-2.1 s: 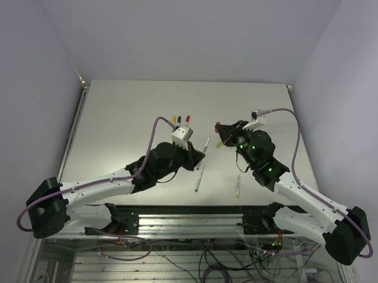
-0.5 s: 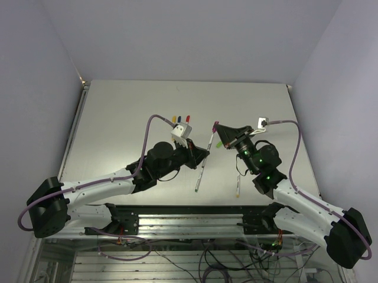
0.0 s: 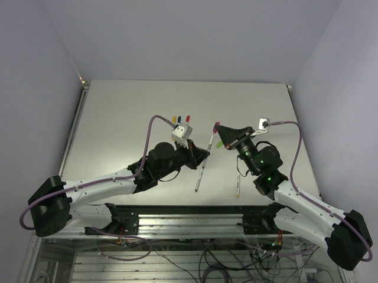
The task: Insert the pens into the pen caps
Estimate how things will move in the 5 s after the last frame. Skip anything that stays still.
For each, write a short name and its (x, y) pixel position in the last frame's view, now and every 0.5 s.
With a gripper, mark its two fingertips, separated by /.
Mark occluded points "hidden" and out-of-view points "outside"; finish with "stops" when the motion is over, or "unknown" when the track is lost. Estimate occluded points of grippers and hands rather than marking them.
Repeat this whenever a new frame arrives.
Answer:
white pen with purple end: (209, 149) (209, 149) (209, 149) (207, 150) (205, 152) (201, 150) (198, 146) (196, 132) (196, 125) (194, 129) (193, 129)
purple pen cap: (216, 127) (216, 127) (214, 129) (212, 133) (208, 137) (204, 135) (202, 132) (198, 119) (198, 113) (198, 117) hidden
robot's left gripper: (209, 153)/(209, 153) (209, 153)/(209, 153) (209, 153)/(209, 153) (208, 152)/(208, 152) (206, 152)/(206, 152) (201, 149)/(201, 149) (198, 145)/(198, 145) (191, 136)/(191, 136) (197, 126)/(197, 126) (196, 130)/(196, 130) (191, 129)/(195, 130)
robot's right gripper: (217, 125)/(217, 125) (217, 126)/(217, 126) (215, 126)/(216, 126) (213, 130)/(213, 130) (209, 136)/(209, 136) (203, 136)/(204, 136) (201, 132)/(204, 132) (222, 124)/(229, 126) (230, 141)/(236, 143) (230, 145)/(236, 147) (229, 148)/(235, 150)

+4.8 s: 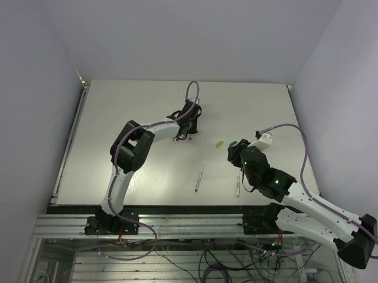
white pen with green end: (200, 179) (200, 179) (200, 179) (200, 179) (200, 179) (200, 179) (199, 178) (197, 178) (195, 179) (192, 180) (191, 179)
robot's left gripper: (192, 129)/(194, 130) (191, 125)/(196, 126) (186, 133)/(192, 134) (190, 156)/(201, 160) (193, 169)/(204, 174) (194, 173)/(204, 178) (193, 174)/(202, 179) (195, 178)/(195, 178) (194, 180)/(194, 180) (190, 183)/(190, 183) (190, 182)/(190, 182)
robot's right gripper: (230, 148)/(236, 150) (229, 149)/(235, 151) (236, 146)/(244, 150) (237, 149)/(244, 153) (237, 145)/(244, 148) (241, 141)/(247, 144) (241, 140)/(247, 143) (238, 142)/(244, 145) (233, 139)/(240, 143) (231, 142)/(238, 145) (234, 141)/(236, 142)

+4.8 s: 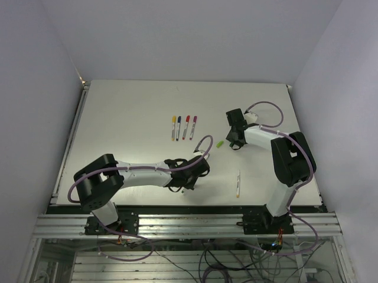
white pen with green end: (190, 182) (194, 175) (198, 168) (202, 166) (204, 161) stops
dark green pen cap: (233, 144) (233, 140) (233, 135) (216, 140) (214, 137) (213, 134) (212, 135) (211, 136) (210, 136) stops
robot's left gripper: (190, 182)/(190, 182) (191, 181)/(191, 181) (196, 172)/(196, 172) (202, 168)/(202, 168) (204, 163)/(204, 163) stops
robot's right gripper: (232, 139)/(236, 142) (236, 144)/(237, 145) (235, 131)/(236, 132) (216, 134)/(217, 134) (216, 132)/(217, 132) (216, 129)/(217, 129) (214, 129)/(215, 129) (214, 130)/(214, 130) (212, 131)/(213, 131) stops

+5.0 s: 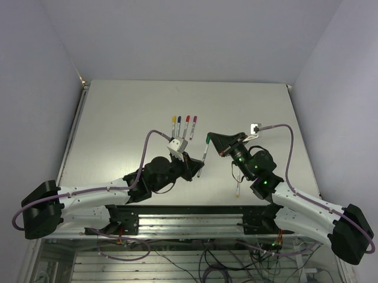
white pen with green end: (203, 159) (203, 159) (202, 160) (202, 159) (201, 158) (201, 156) (202, 155) (199, 155) (198, 153) (203, 134) (205, 128)
dark green pen cap: (209, 139) (208, 139) (208, 140) (208, 140) (206, 141) (206, 141) (206, 140) (204, 141) (201, 139) (206, 120) (208, 116)
robot's left gripper: (203, 162)/(203, 162) (202, 162)/(202, 162) (201, 163)/(201, 163) (201, 162)/(201, 162) (201, 160)/(201, 160) (202, 156)/(202, 156) (201, 153)/(201, 153) (199, 153)/(199, 153) (194, 155)/(194, 155) (203, 132)/(203, 132) (208, 130)/(208, 130)
robot's right gripper: (210, 133)/(210, 133) (210, 134)/(210, 134) (210, 135)/(210, 135) (210, 135)/(211, 135) (209, 135)/(210, 135) (207, 136)/(207, 136) (207, 138)/(208, 138) (206, 138)/(207, 138) (217, 135)/(223, 136) (235, 146)/(241, 148) (239, 150)/(245, 153)

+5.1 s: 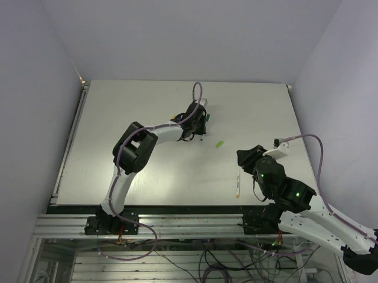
robot's left gripper: (205, 131)/(205, 131) (201, 130)/(204, 131) (199, 126)/(206, 126) (207, 145)/(215, 148) (226, 175)/(239, 184) (231, 178)/(243, 187) (227, 178)/(237, 186) (220, 183)/(223, 186) (218, 179)/(220, 180) (219, 176)/(222, 179) (215, 178)/(215, 178)
robot's right gripper: (239, 151)/(244, 153) (238, 152)/(244, 155) (238, 151)/(244, 154) (245, 143)/(252, 147) (270, 131)/(277, 137) (275, 132)/(281, 138) (273, 135)/(278, 140) (272, 135)/(276, 140) (267, 135)/(271, 140) (267, 136)/(271, 140) (262, 137)/(266, 140)

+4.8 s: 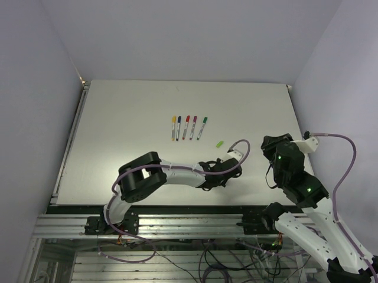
white pen with yellowish end: hidden hidden (180, 169) (181, 170) (181, 171) (182, 171) (188, 170) (199, 166) (209, 157) (211, 155) (211, 155)
lime green pen cap: (220, 144) (220, 144) (220, 144) (220, 144) hidden hidden hidden (222, 137) (224, 128) (220, 129) (218, 131)
robot's left gripper: (220, 178)/(220, 178) (197, 176)/(197, 176) (180, 173)/(180, 173) (179, 175)/(179, 175) (180, 176)/(180, 176) (180, 176)/(180, 176) (183, 176)/(183, 176) (199, 170)/(199, 170) (209, 161)/(209, 161) stops
robot's right gripper: (266, 136)/(270, 140) (245, 139)/(250, 142) (224, 139)/(229, 142) (217, 137)/(222, 139) (217, 141)/(223, 143) (219, 142)/(222, 144) (222, 147)/(223, 148) (220, 135)/(221, 135) (226, 124)/(227, 124) (222, 126)/(222, 126) (219, 129)/(219, 129)

